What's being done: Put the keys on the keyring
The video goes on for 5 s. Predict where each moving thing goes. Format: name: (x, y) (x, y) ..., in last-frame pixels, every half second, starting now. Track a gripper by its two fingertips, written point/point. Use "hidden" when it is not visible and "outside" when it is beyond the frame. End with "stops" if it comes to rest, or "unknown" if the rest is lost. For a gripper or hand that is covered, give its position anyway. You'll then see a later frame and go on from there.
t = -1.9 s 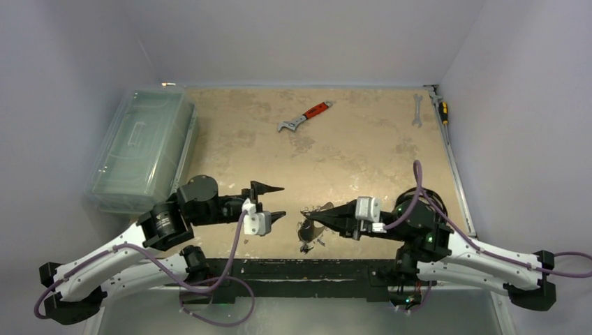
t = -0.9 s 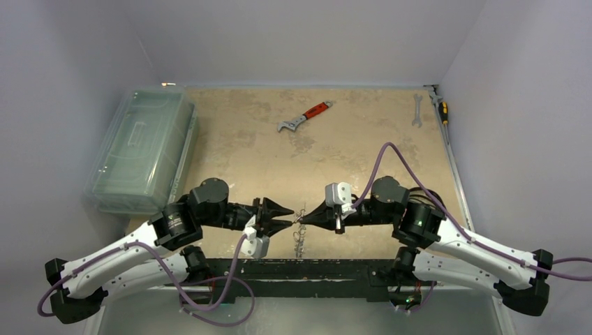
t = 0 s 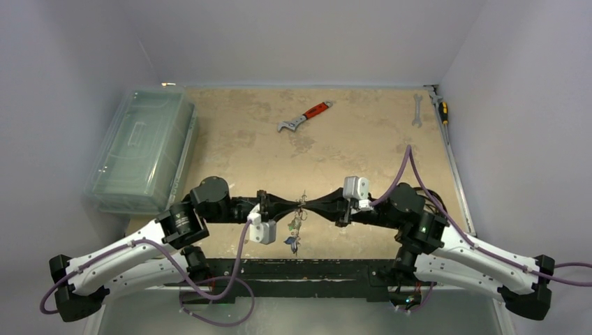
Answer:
metal keyring plate with tagged keys: (299, 221) (305, 213) (296, 218) (300, 217) (305, 220) (301, 220) (294, 207) (297, 208) (297, 214) stops
robot's left gripper: (300, 205)/(300, 207) (293, 193)/(294, 210) (291, 189)/(293, 207) (299, 195)/(299, 205) (301, 198)/(300, 206) (301, 203)/(301, 205) (297, 192)/(298, 194) (297, 197)/(297, 199) stops
robot's right gripper: (302, 203)/(302, 203) (302, 192)/(302, 191) (300, 202)/(300, 202) (299, 203)/(299, 203) (299, 203)/(299, 203) (298, 203)/(298, 203) (298, 204)/(302, 188) (298, 193)/(303, 176) (299, 203)/(300, 191) stops

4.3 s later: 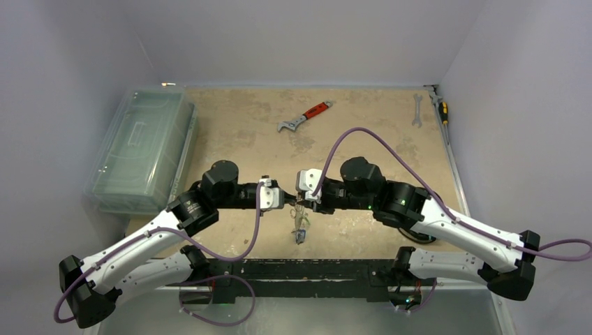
robot's left gripper: (297, 198)/(297, 200) (297, 198)/(297, 200) (297, 198)/(297, 200) (297, 198)/(297, 200) (294, 185)/(295, 203) (296, 188)/(297, 196) (296, 190)/(296, 198) (295, 194)/(295, 206) (296, 196)/(296, 204) stops
robot's right gripper: (297, 201)/(298, 193) (296, 199)/(297, 194) (296, 198)/(297, 193) (297, 197)/(297, 196) (302, 196)/(302, 196) (304, 192)/(304, 191) (303, 196)/(303, 196) (303, 200)/(303, 199) (301, 202)/(301, 202) (301, 203)/(301, 202) (301, 197)/(301, 197)

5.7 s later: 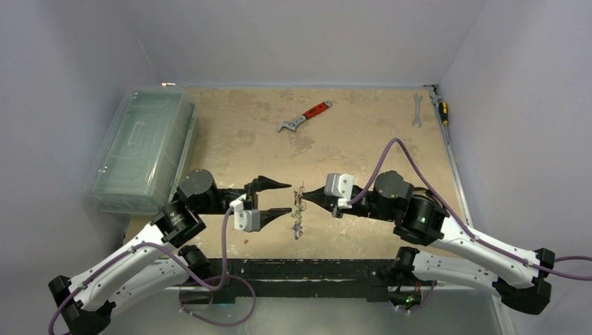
robot's left gripper: (292, 187)/(292, 209) (298, 189)/(298, 205) (301, 193)/(300, 202) (301, 195)/(301, 201) (301, 197)/(301, 199) (298, 199)/(298, 201) (296, 198)/(296, 200) (296, 199)/(296, 200) (295, 198)/(295, 200) (292, 185)/(293, 198) (294, 192)/(294, 195)

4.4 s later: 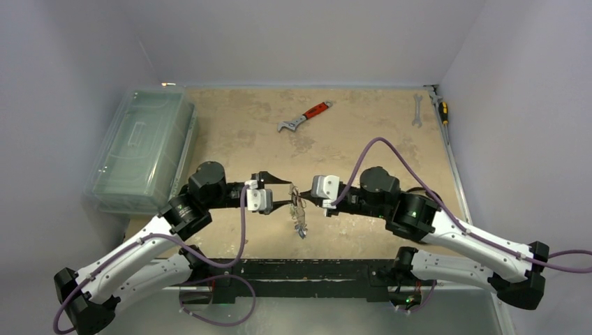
metal keyring plate with tagged keys: (298, 210) (298, 210) (300, 209) (298, 206) (296, 203) (293, 201) (290, 201) (299, 199) (300, 209) stops
robot's right gripper: (300, 194)/(300, 194) (299, 194)/(299, 194) (298, 191)/(299, 191) (295, 185)/(295, 185) (293, 183)/(293, 183) (290, 181)/(290, 181) (291, 180)/(291, 180) (298, 182)/(298, 182) (299, 192)/(300, 192) (300, 197)/(300, 197) (298, 193)/(298, 192)

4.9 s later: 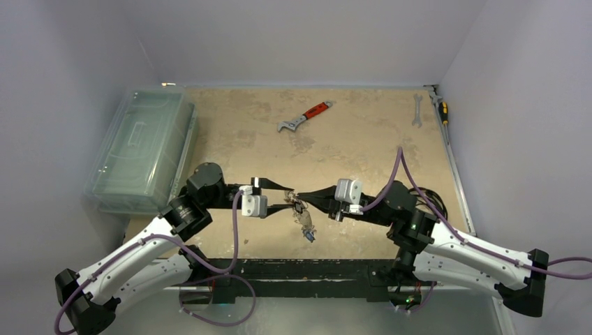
metal keyring plate with tagged keys: (302, 213) (298, 205) (301, 200) (305, 198) (310, 196) (302, 201) (310, 200) (304, 200) (299, 207) (304, 202) (301, 207)
robot's left gripper: (295, 191)/(294, 205) (292, 186)/(293, 200) (295, 192)/(294, 201) (294, 187)/(295, 201) (292, 186)/(293, 204) (288, 189)/(288, 206) (281, 185)/(283, 197) (299, 198)/(297, 212) (299, 193)/(299, 203) (300, 194)/(300, 196) (298, 194)/(298, 196)
robot's right gripper: (297, 194)/(297, 194) (299, 188)/(299, 188) (302, 183)/(302, 182) (303, 183)/(303, 183) (304, 186)/(304, 186) (308, 180)/(308, 180) (307, 183)/(307, 183) (303, 184)/(303, 184) (301, 185)/(301, 184) (297, 187)/(297, 186) (298, 190)/(298, 189)

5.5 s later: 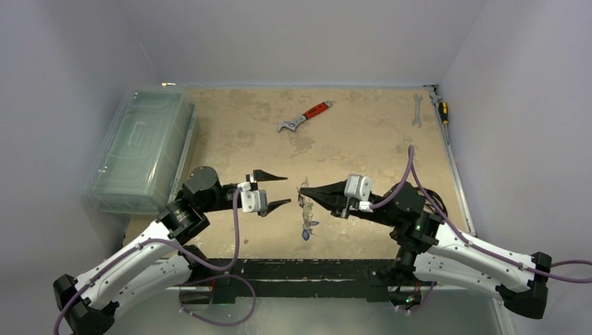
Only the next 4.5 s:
metal keyring plate with tagged keys: (306, 206) (301, 209) (279, 192) (273, 179) (283, 192) stops
robot's left gripper: (288, 179)/(291, 199) (248, 143)/(264, 162) (214, 133)/(237, 144) (215, 134)/(238, 144) (219, 134)/(241, 145) stops
robot's right gripper: (300, 189)/(300, 189) (295, 186)/(296, 186) (267, 169)/(267, 169) (284, 175)/(284, 175) (306, 192)/(306, 192) (299, 199)/(309, 193) (295, 202)/(302, 199) (297, 203)/(307, 199) (301, 206)/(310, 203) (302, 205)/(314, 201)

